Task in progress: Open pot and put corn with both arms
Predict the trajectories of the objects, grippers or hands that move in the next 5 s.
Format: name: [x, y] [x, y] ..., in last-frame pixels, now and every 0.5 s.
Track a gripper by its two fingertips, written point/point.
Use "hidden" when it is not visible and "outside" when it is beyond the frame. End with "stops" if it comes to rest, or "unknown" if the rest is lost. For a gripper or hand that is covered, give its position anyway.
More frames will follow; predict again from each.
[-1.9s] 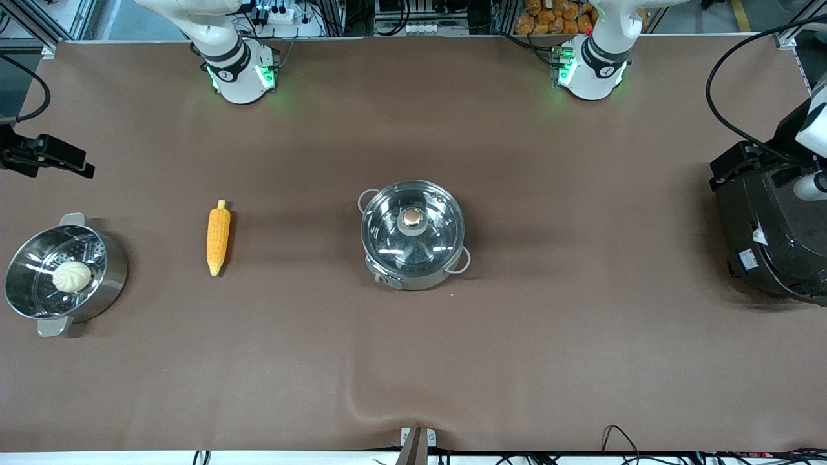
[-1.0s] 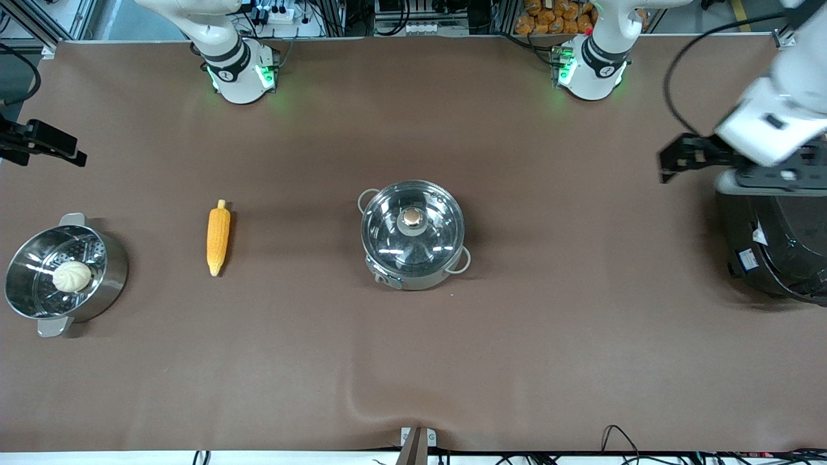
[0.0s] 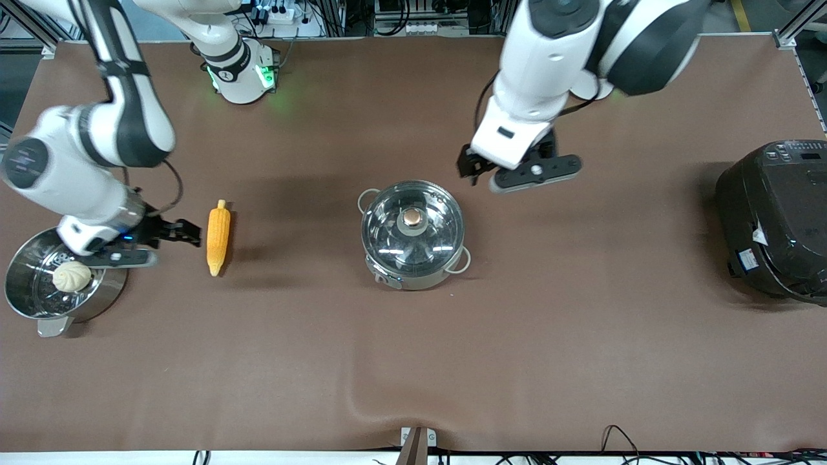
yellow corn cob: [218, 238] [218, 238] [218, 238] [219, 237] [209, 236] [209, 236] [225, 236] [245, 231] [264, 226] [293, 221] [331, 217]
glass pot lid: [412, 226] [412, 226] [412, 226] [412, 226] [412, 226] [412, 226] [412, 226] [414, 226] [415, 226] [456, 224] [531, 223]
robot's left gripper: [472, 181]/[519, 171] [428, 206]/[468, 189] [393, 227]/[428, 207] [397, 237]/[430, 217] [397, 239]/[427, 221] [402, 234]/[430, 217] [401, 230]/[426, 215] [400, 227]/[422, 214] [402, 226]/[420, 217] [437, 225]/[460, 219] [544, 225]/[570, 224]
robot's right gripper: [158, 245]/[197, 243] [185, 252]/[220, 250] [199, 243]/[231, 240] [209, 235]/[230, 233] [202, 230]/[215, 228] [192, 231]/[207, 228] [222, 231]/[238, 228] [245, 224]/[261, 222] [266, 218]/[283, 216] [274, 216]/[290, 214] [340, 206]/[356, 205]

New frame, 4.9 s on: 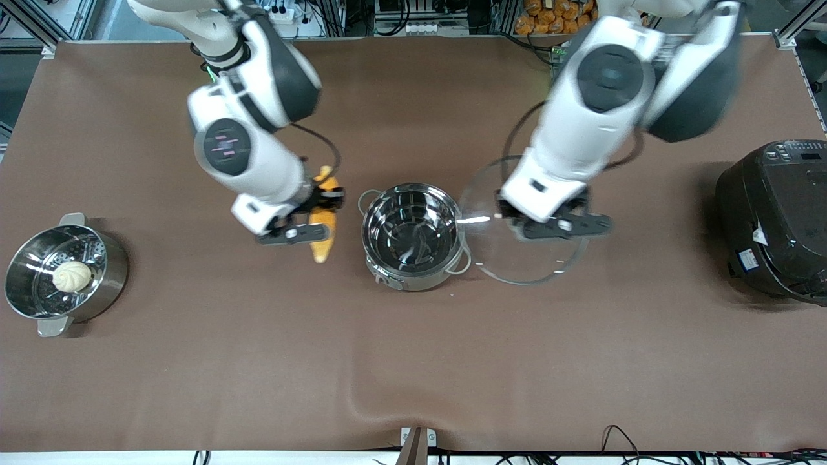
yellow corn cob: [324, 216] [352, 222] [379, 228] [406, 234] stops
glass pot lid: [523, 220] [552, 232] [580, 245] [607, 257] [599, 253] stops
robot's left gripper: [514, 221]/[540, 219] [623, 237]/[648, 238] [626, 255]/[647, 256] [603, 255]/[622, 256] [594, 249]/[614, 251] [587, 260]/[623, 254] [618, 234]/[663, 224] [659, 226]/[713, 224] [689, 197]/[746, 197] [693, 189]/[751, 189] [690, 176]/[743, 176]
robot's right gripper: [317, 210]/[332, 208] [392, 203]/[406, 204] [399, 212]/[420, 214] [382, 216]/[420, 220] [272, 235]/[314, 238] [137, 205]/[182, 208] [73, 165]/[122, 169] [46, 151]/[99, 155] stops

